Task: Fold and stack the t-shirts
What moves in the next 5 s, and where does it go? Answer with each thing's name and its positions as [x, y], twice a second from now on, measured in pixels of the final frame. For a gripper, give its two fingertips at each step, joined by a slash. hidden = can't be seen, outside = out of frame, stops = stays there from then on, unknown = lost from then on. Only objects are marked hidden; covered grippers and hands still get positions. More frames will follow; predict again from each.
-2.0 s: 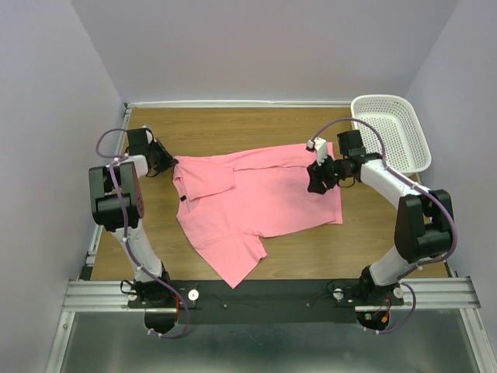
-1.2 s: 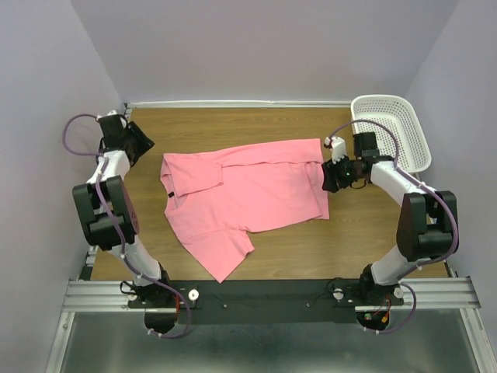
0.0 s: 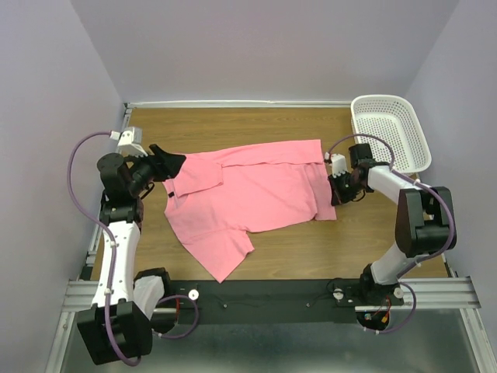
pink t-shirt: [239, 194] [243, 194] [244, 194] [244, 194] [244, 194] [244, 194] [245, 191] [252, 187] stops
robot's left gripper: [171, 156]/[184, 155] [199, 155]/[213, 160] [203, 138]/[220, 152] [198, 150]/[214, 174] [171, 160]/[194, 182] [163, 169]/[187, 192] [191, 181]/[207, 205] [217, 198]/[221, 214] [226, 213]/[225, 225] [227, 209]/[225, 219] [227, 209]/[225, 219]
robot's right gripper: [333, 204]/[333, 204] [345, 199]/[345, 199] [344, 196]/[350, 193] [326, 219]/[327, 198] [243, 267]/[231, 248] [225, 264]/[223, 258] [230, 241]/[230, 241] [235, 218]/[235, 218] [236, 211]/[236, 211] stops

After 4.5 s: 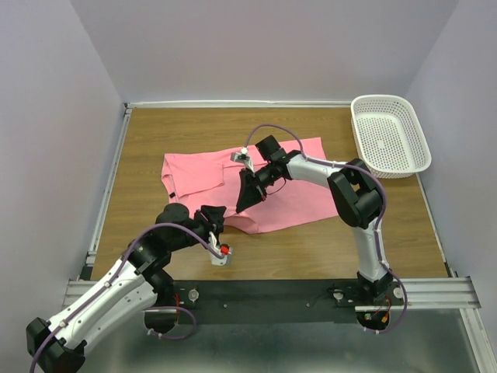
robot's left gripper: [227, 209]/[225, 219] [227, 209]/[225, 219] [225, 209]/[222, 220] [226, 209]/[226, 211] [228, 211]/[228, 211] [229, 220]/[229, 220] [228, 226]/[228, 226] [227, 228]/[227, 228] stops
robot's right gripper: [236, 211]/[236, 211] [236, 211]/[236, 211] [236, 211]/[236, 211] [236, 211]/[236, 211] [238, 212]/[235, 209] [284, 195]/[283, 172] [341, 219]/[340, 210] [352, 218]/[351, 209] [350, 214]/[350, 210] [348, 212]/[348, 208] [349, 217]/[348, 209]

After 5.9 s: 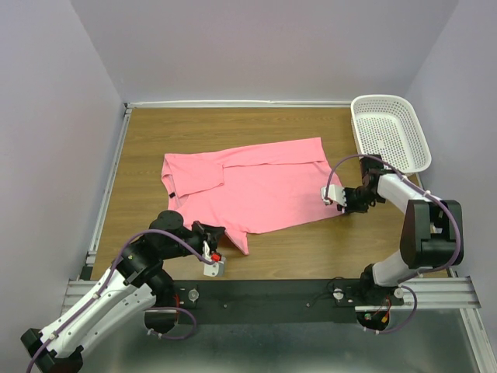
pink t-shirt: [251, 188] [251, 188] [251, 187] [251, 185] [251, 182] [251, 180] stops
robot's left gripper: [226, 230]/[226, 230] [226, 230]/[226, 230] [226, 224]/[226, 224] [223, 214]/[223, 214] [219, 201]/[219, 201] [215, 188]/[215, 188] [206, 186]/[206, 186] [200, 179]/[200, 179] [198, 170]/[198, 170] [194, 166]/[194, 166] [190, 165]/[190, 165]
robot's right gripper: [348, 212]/[347, 209] [347, 209]/[347, 209] [347, 204]/[347, 204] [344, 193]/[344, 193] [341, 183]/[341, 183] [338, 177]/[338, 177] [338, 176]/[338, 176] [336, 172]/[336, 172] [334, 170]/[334, 170] stops

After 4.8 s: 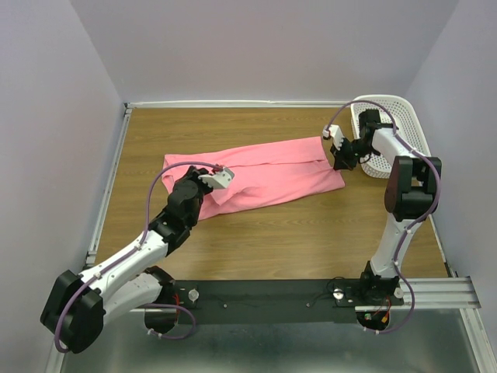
robot's left gripper: [192, 166]/[192, 166] [189, 164]/[189, 164] [189, 164]/[189, 164] [189, 163]/[189, 163] [192, 162]/[192, 162] [196, 155]/[196, 155] [200, 149]/[200, 149] [205, 147]/[205, 147] [207, 146]/[207, 146] [201, 129]/[208, 138] [143, 124]/[170, 122]
robot's right gripper: [334, 169]/[334, 169] [333, 167]/[333, 167] [333, 164]/[333, 164] [328, 154]/[332, 150] [321, 156]/[325, 151] [319, 162]/[323, 158] [319, 163]/[322, 159] [319, 163]/[322, 158] [318, 163]/[321, 159] [310, 166]/[314, 161] [245, 192]/[246, 181]

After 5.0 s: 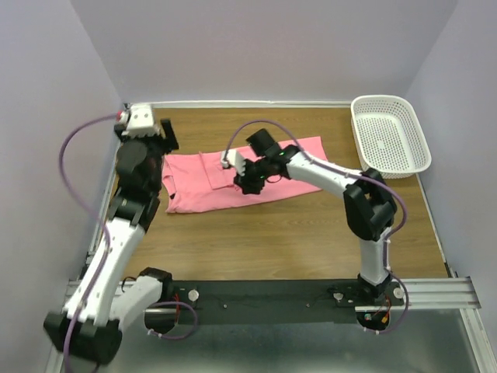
robot's left gripper: [143, 124]/[170, 122] [137, 162]/[164, 159] [135, 163]/[162, 160] [136, 162]/[163, 160] stops
robot's right gripper: [245, 192]/[246, 181] [216, 189]/[220, 179] [215, 188]/[216, 185] [214, 189]/[217, 182] [215, 186]/[215, 185] [214, 183]/[214, 183] [214, 180]/[214, 180] [212, 181]/[213, 180] [213, 182]/[213, 182] [229, 168]/[229, 168] [244, 153]/[256, 143]

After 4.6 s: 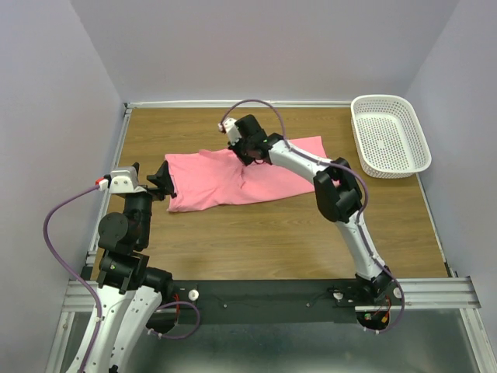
pink t-shirt: [248, 175] [248, 174] [248, 174] [246, 175] [234, 177] [227, 178] [227, 178] [228, 185] [233, 196] [236, 200] [236, 200]
robot's left gripper: [138, 162]/[166, 160] [148, 163]/[172, 159] [186, 215]/[196, 200] [180, 211]/[183, 204] [148, 186]/[148, 184] [130, 180]/[145, 161] [129, 167]/[155, 158] [132, 169]/[157, 161] [137, 168]/[162, 161] stops
robot's right gripper: [240, 159]/[240, 159] [240, 153]/[252, 141] [248, 173]/[254, 157] [255, 169]/[261, 154] [257, 167]/[262, 152] [268, 210]/[267, 192] [278, 213]/[278, 196] [280, 209]/[280, 209] [283, 242]/[280, 227] [241, 171]/[248, 162] [228, 171]/[234, 167]

